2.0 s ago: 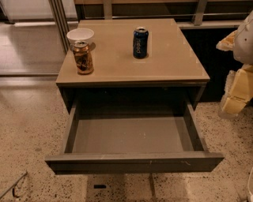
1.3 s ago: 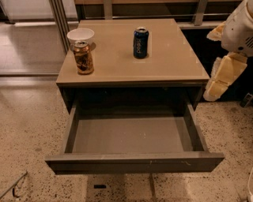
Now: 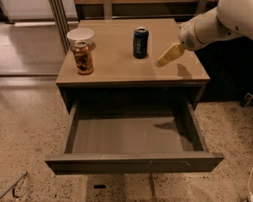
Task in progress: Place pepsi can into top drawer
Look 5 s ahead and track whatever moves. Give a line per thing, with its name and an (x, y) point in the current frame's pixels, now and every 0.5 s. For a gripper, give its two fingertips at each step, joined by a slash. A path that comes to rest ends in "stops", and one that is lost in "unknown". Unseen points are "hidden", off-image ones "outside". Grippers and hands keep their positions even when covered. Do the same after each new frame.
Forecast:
robot gripper: (157, 65)/(180, 26) (156, 64)/(179, 25) (151, 61)/(177, 25) (144, 56)/(174, 24) (139, 52)/(170, 22) (136, 50)/(167, 24) (134, 48)/(163, 24) (132, 46)/(158, 24) (130, 46)/(154, 24) (129, 48)/(151, 26) (128, 50)/(148, 28)

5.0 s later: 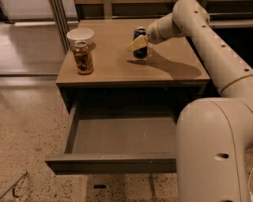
blue Pepsi can: (141, 43) (139, 43) (138, 43) (140, 43) (145, 43) (144, 43) (145, 44) (151, 42) (157, 45) (155, 75) (152, 82)
robot gripper: (128, 50)/(148, 28) (130, 47)/(137, 36) (130, 47)/(136, 37) (132, 47)/(137, 36) (138, 47)/(143, 36) (136, 48)/(141, 36) (138, 50)/(142, 37) (142, 50)/(148, 33) (146, 54)/(153, 34) (144, 83)/(150, 64) (141, 90)/(148, 71)

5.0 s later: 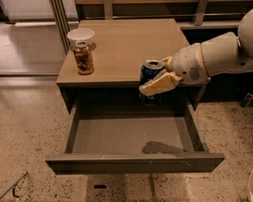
blue Pepsi can: (152, 82) (149, 98) (145, 115) (145, 117) (143, 119) (141, 122) (139, 125) (139, 126) stops
robot gripper: (141, 90)/(148, 71) (140, 107)/(146, 87) (138, 125)/(141, 105) (138, 127)/(141, 107) (137, 129)/(140, 109) (135, 132)/(138, 112) (133, 134)/(136, 116) (133, 135)/(136, 116) (133, 135)/(136, 117) (132, 136)/(136, 118) (136, 141)/(138, 112)

